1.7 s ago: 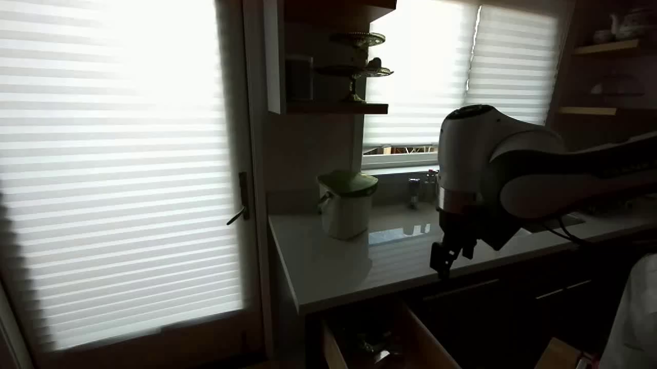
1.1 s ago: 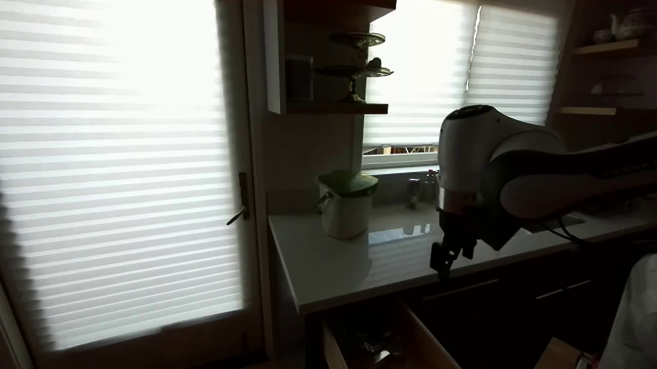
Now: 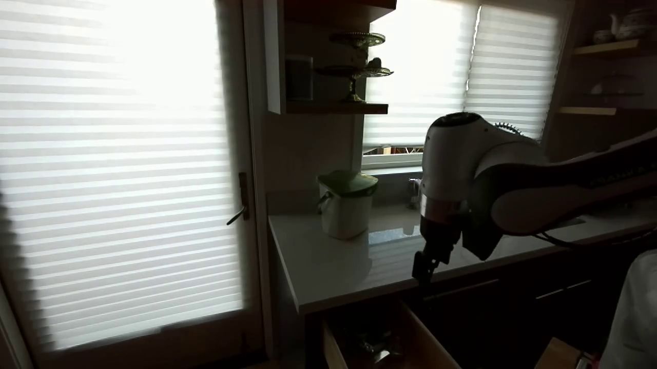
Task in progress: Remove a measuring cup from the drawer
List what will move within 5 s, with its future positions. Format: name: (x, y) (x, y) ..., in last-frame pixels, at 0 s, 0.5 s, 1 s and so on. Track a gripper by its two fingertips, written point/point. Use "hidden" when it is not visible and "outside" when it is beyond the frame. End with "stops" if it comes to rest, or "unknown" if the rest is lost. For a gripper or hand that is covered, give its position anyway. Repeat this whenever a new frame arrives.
gripper: (442, 261)/(425, 285) (408, 285)/(392, 311) (381, 301)/(364, 324) (378, 303)/(360, 325) (375, 304)/(357, 324) (369, 312)/(353, 332) (365, 313)/(349, 332) (361, 322)/(349, 336) (359, 324)/(348, 337) (357, 330)/(350, 338) (355, 332)/(351, 337)

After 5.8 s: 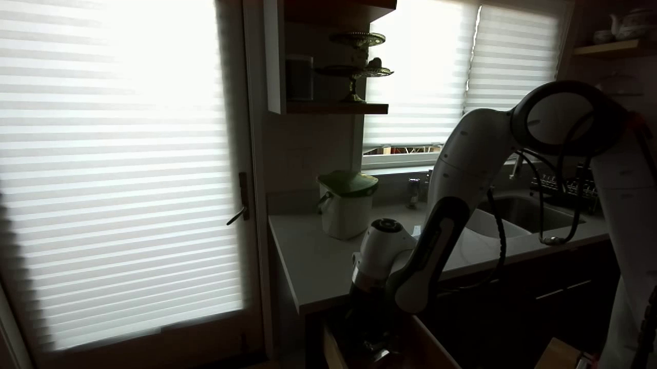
metal measuring cup: (357, 342) (356, 338) (354, 333) (348, 326) (332, 312) (323, 287) (331, 254) (348, 240) (360, 237) stops
gripper: (353, 327)/(349, 331) (357, 329)/(353, 333) (361, 328)/(357, 332) (366, 333)/(365, 339) (349, 325)/(348, 331) (337, 294)/(334, 296) (342, 260)/(338, 261) (360, 244)/(355, 245) (371, 247)/(365, 248) stops

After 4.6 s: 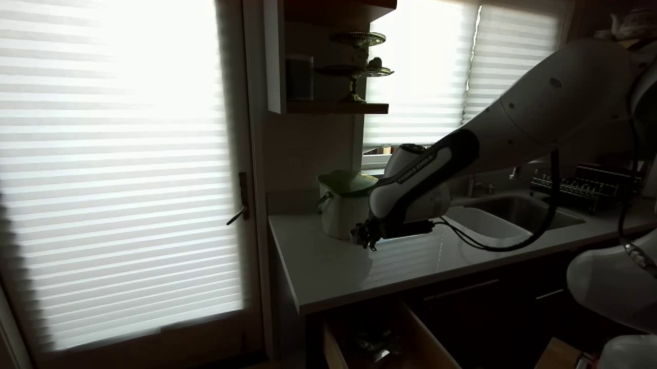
metal measuring cup: (360, 238) (357, 238) (353, 241) (349, 244) (345, 247) stops
gripper: (371, 247)/(365, 248) (367, 246)/(361, 247) (364, 250)/(358, 251) (359, 255)/(353, 256) (354, 258)/(349, 259) (353, 259)/(347, 260) (352, 259)/(347, 260) (357, 257)/(344, 261) (371, 252)/(349, 259) (393, 251)/(371, 262) (396, 260)/(376, 271)

